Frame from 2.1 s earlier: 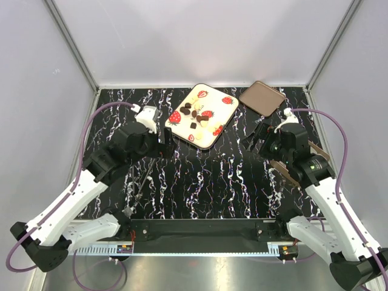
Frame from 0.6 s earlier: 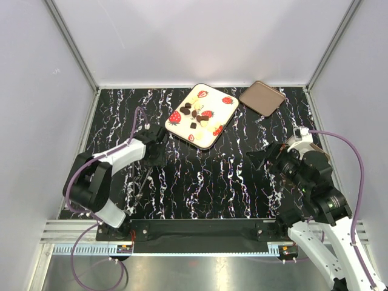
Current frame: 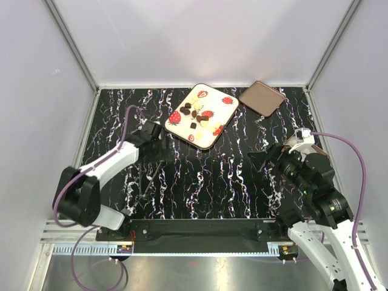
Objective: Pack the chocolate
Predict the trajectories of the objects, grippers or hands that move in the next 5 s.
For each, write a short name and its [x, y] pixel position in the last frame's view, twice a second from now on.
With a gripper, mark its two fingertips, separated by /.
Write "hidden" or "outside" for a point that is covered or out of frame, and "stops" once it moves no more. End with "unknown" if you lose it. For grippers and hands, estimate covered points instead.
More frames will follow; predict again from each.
metal tongs: [148, 176] [148, 176] [148, 176] [148, 175] [148, 171] [146, 152] [149, 150] [155, 176] [158, 170] hidden hidden
robot's left gripper: [150, 162]/[170, 160] [136, 169]/[157, 169] [140, 171]/[159, 170] [142, 171]/[161, 170] [143, 171]/[157, 170] [145, 157]/[157, 156] [145, 155]/[156, 156] [147, 179]/[158, 179] [150, 174]/[169, 174] stops

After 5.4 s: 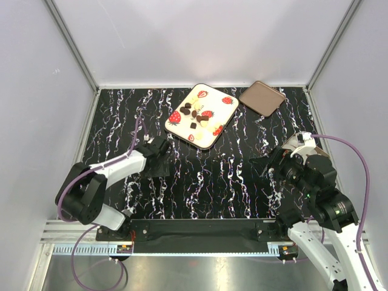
metal tongs: hidden [157, 142] [168, 135] [183, 128] [186, 126] [187, 128] [187, 128] [189, 128] [216, 129] [249, 146] [270, 166]
dark square chocolate: [193, 126] [193, 126] [193, 126] [193, 126] [193, 126] hidden hidden hidden [247, 120] hidden hidden
robot's left gripper: [151, 177]/[165, 176] [151, 148]/[162, 148] [162, 139]/[172, 141] [177, 133]/[186, 135] [179, 132]/[188, 134] [181, 134]/[189, 137] [182, 136]/[189, 137] [182, 136]/[187, 137] [211, 129]/[216, 131] [249, 145]/[253, 147] [273, 169]/[276, 173]
robot's right gripper: [250, 160]/[267, 161] [250, 160]/[266, 162] [247, 158]/[263, 161] [247, 151]/[265, 155] [248, 146]/[266, 150] [249, 146]/[267, 150] [249, 146]/[268, 150] [252, 142]/[271, 145] [259, 135]/[279, 138] [270, 141]/[289, 142] [273, 143]/[291, 145]

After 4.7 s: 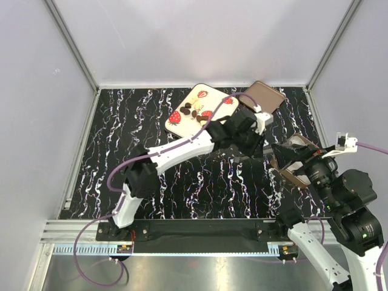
metal tongs: [259, 154] [276, 172] [275, 176] [276, 171] [277, 158] [277, 146] [204, 137] [193, 143] [192, 145] [191, 148] [190, 150]
robot's left gripper: [259, 154]/[263, 156] [277, 173]/[281, 177] [276, 177]/[279, 181] [276, 177]/[280, 181] [275, 176]/[280, 182] [272, 150]/[277, 155] [199, 144]/[206, 146] [185, 143]/[193, 145] [185, 148]/[194, 150] [187, 150]/[195, 152] [189, 152]/[195, 154]

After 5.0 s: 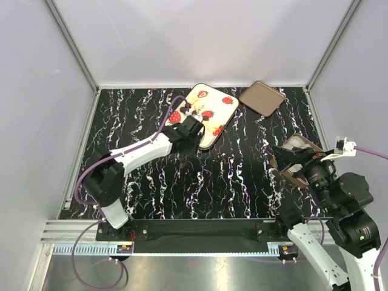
metal tongs: [190, 150] [219, 149] [257, 162] [264, 167] [271, 171] [272, 173] [270, 164] [238, 137] [211, 130] [199, 133] [198, 136]
robot's left gripper: [189, 152]/[195, 154] [221, 144]/[226, 146] [255, 163]/[259, 166] [270, 168]/[274, 171] [271, 174]/[275, 176] [269, 172]/[274, 176] [268, 170]/[274, 175] [240, 134]/[248, 138] [194, 132]/[201, 134] [194, 138]/[201, 140] [192, 139]/[200, 141]

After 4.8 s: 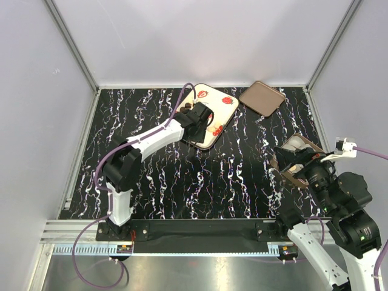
metal tongs: [198, 136] [198, 137] [224, 144] [250, 150] [260, 162] [261, 163] [262, 164] [256, 159] [217, 123] [202, 128] [206, 131]
robot's left gripper: [193, 139]/[200, 140] [193, 139]/[199, 140] [204, 132]/[209, 133] [246, 150]/[250, 153] [258, 161]/[262, 165] [259, 164]/[263, 168] [259, 165]/[265, 170] [254, 160]/[260, 165] [211, 125]/[219, 127] [195, 136]/[203, 138] [201, 136]/[209, 139]

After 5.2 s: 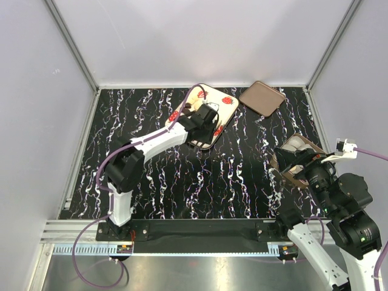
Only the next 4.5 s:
metal tongs: [208, 132] [208, 136] [210, 136] [214, 131] [249, 140] [276, 158] [282, 169] [285, 173] [285, 173] [282, 165]
robot's left gripper: [202, 138]/[210, 140] [204, 141]/[210, 143] [207, 139]/[213, 141] [207, 139]/[212, 140] [241, 137]/[245, 139] [274, 163]/[278, 165] [285, 173]/[289, 175] [286, 173]/[289, 175] [284, 173]/[289, 177] [282, 172]/[287, 175]

